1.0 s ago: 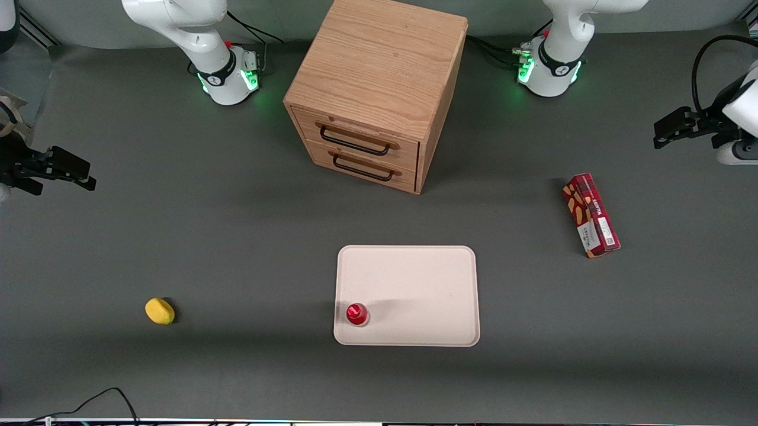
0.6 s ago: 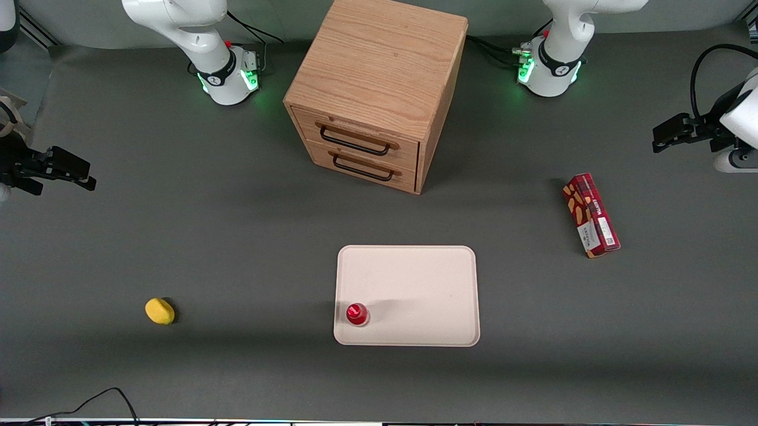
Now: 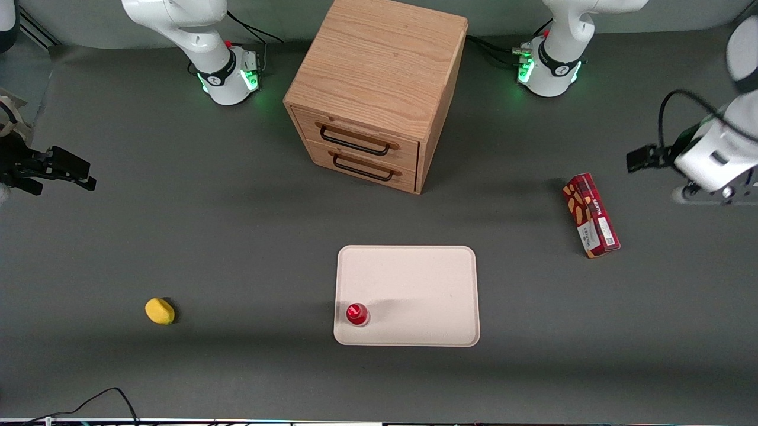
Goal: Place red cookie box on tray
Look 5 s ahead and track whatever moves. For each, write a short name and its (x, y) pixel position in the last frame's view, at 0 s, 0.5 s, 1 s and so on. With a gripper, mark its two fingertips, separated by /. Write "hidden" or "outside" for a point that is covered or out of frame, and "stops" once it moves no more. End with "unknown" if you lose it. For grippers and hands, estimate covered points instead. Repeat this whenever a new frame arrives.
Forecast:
red cookie box: (591, 215) (591, 215) (591, 215) (594, 211) (596, 206) (573, 205) (539, 205) (505, 206) (457, 235) (451, 276) (452, 291)
gripper: (631, 168)/(679, 168) (600, 211)/(637, 204) (586, 223)/(617, 215) (585, 223)/(605, 216) (590, 217)/(600, 214) (637, 163)/(649, 161) (626, 138)/(639, 137) (523, 195)/(534, 191) (458, 245)/(467, 239) (453, 283)/(462, 279) (456, 297)/(464, 294)

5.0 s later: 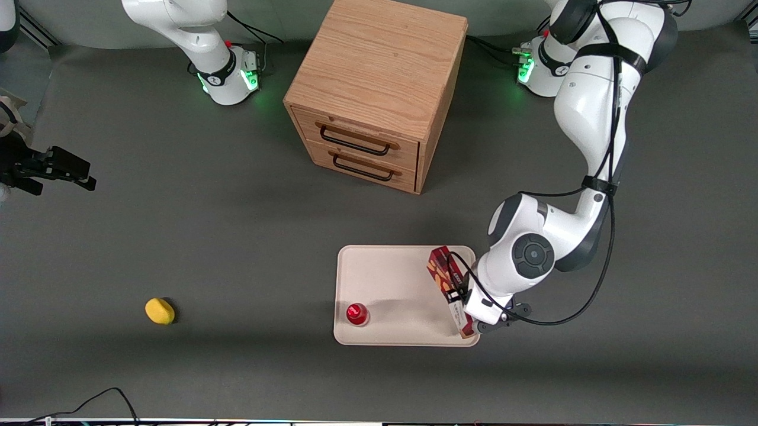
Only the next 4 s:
gripper: (456, 297)/(464, 294) (459, 299)/(468, 296) (455, 301)/(463, 298) (447, 302)/(468, 295) (443, 302)/(473, 292) (436, 288)/(466, 273) (440, 239)/(477, 224) (514, 192)/(561, 184) (611, 161)/(661, 159)

